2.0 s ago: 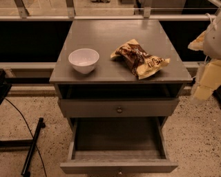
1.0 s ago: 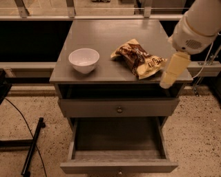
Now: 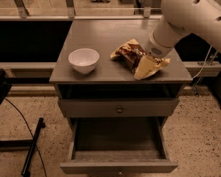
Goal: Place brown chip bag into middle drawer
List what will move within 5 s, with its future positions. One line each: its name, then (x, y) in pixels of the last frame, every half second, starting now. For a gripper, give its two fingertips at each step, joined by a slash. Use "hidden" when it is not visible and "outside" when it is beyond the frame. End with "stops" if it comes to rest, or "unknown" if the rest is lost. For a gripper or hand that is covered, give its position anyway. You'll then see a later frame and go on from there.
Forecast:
brown chip bag: (139, 59) (135, 59) (130, 59) (133, 66) (139, 73) (137, 72) (132, 68) (130, 67) (129, 67) (129, 67) (129, 69)
robot gripper: (137, 78)/(147, 44) (138, 71)/(144, 53) (138, 65)/(140, 62) (144, 66)/(145, 63) (151, 69)/(152, 66) (148, 69)/(150, 67) (141, 68)/(142, 65) (139, 68)/(141, 65) (137, 67)/(139, 64) (136, 71)/(140, 59) (133, 85)/(146, 45)

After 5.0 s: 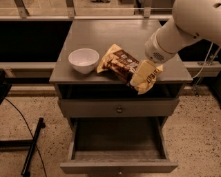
brown chip bag: (129, 69) (129, 69) (129, 69) (128, 69) (126, 69) (131, 82) (145, 97) (144, 98) (142, 102) (140, 107) (140, 116)
robot gripper: (133, 85)/(146, 45) (133, 85)/(144, 49) (132, 86)/(142, 54) (131, 79)/(135, 64) (130, 73)/(132, 70) (137, 79)/(139, 76) (154, 90)/(155, 87) (154, 92)/(155, 89) (154, 100)/(155, 97) (154, 108)/(155, 104) (152, 116)/(153, 113)

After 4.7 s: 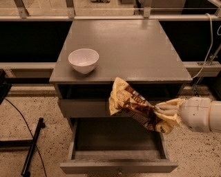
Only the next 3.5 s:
brown chip bag: (139, 109) (140, 119) (140, 132) (139, 141) (138, 143) (138, 143) (137, 145) (137, 146)
robot gripper: (154, 110)/(155, 107) (152, 119)/(153, 116) (152, 132)/(152, 129) (150, 140)/(150, 137) (148, 142)/(148, 139) (146, 142)/(146, 137) (143, 147)/(144, 132) (142, 150)/(143, 128)

